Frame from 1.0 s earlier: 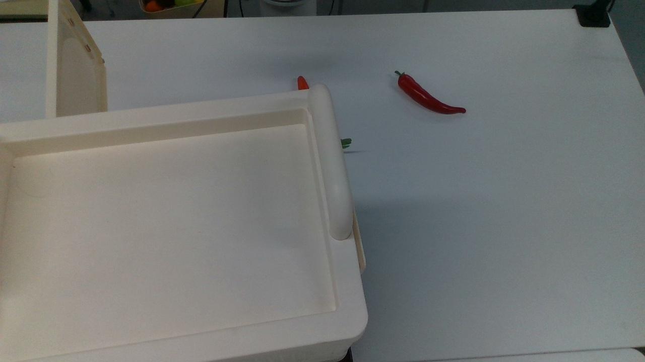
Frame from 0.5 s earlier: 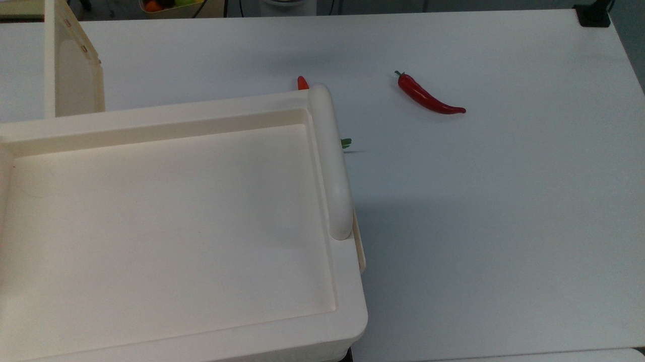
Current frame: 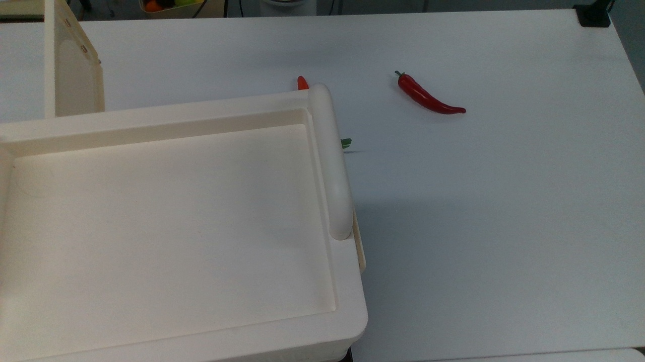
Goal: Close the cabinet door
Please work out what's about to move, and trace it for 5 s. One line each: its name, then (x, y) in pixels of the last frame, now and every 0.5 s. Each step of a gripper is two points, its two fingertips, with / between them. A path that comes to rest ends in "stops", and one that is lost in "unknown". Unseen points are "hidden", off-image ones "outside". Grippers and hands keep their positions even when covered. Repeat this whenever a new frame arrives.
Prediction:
cream plastic cabinet door: (75, 85) (75, 85) (75, 85) (78, 85) (99, 86) (134, 96) (166, 119) hidden hidden hidden hidden
black robot gripper: outside outside outside (41, 32)/(47, 31) (76, 57)/(82, 56) (147, 75)/(153, 74) (215, 86)/(221, 85) (239, 138)/(245, 138) (235, 138)/(241, 138) (236, 139)/(242, 139) (255, 84)/(261, 84)

